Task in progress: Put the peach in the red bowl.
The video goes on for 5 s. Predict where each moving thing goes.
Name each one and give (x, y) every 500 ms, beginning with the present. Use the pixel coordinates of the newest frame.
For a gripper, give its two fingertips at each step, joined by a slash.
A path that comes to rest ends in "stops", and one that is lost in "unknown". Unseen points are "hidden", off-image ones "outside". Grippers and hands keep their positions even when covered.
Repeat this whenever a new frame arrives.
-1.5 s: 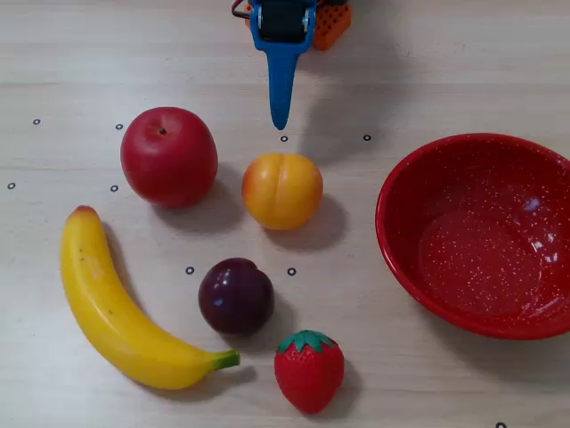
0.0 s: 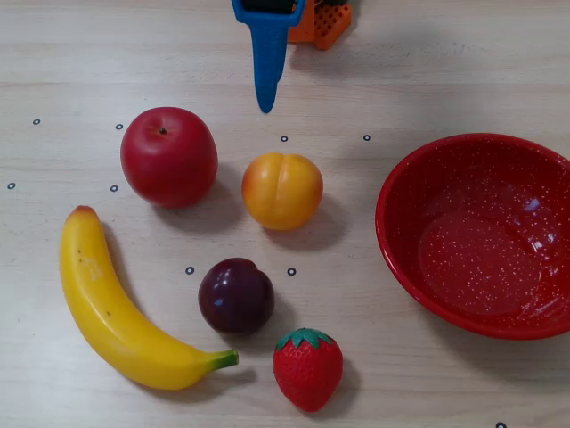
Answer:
yellow-orange peach: (282, 191) (282, 191) (284, 200) (285, 210) (287, 210) (288, 210) (383, 131) (479, 52) (507, 195) (512, 276) (490, 243)
blue robot gripper: (265, 111)/(274, 84) (265, 185)/(272, 131) (272, 240)/(276, 167) (279, 265)/(280, 185) (282, 264)/(282, 187) (285, 263)/(283, 190) (398, 181)/(364, 112) (510, 99)/(445, 34) (532, 257)/(475, 189) (557, 276)/(479, 208) (405, 122)/(376, 72)

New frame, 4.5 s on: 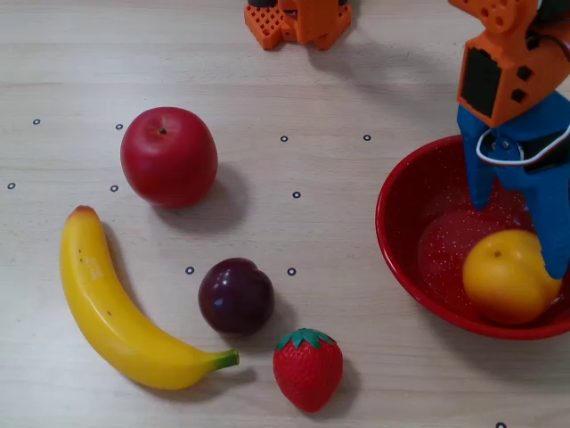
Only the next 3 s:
yellow-orange peach: (512, 276) (490, 243) (482, 227) (502, 236) (521, 254) (484, 265) (462, 271)
blue robot gripper: (557, 276)/(479, 208) (405, 122)/(376, 72) (297, 30)/(294, 8) (266, 61)/(267, 54) (267, 128)/(268, 123) (271, 128)/(272, 123) (273, 128)/(274, 123)

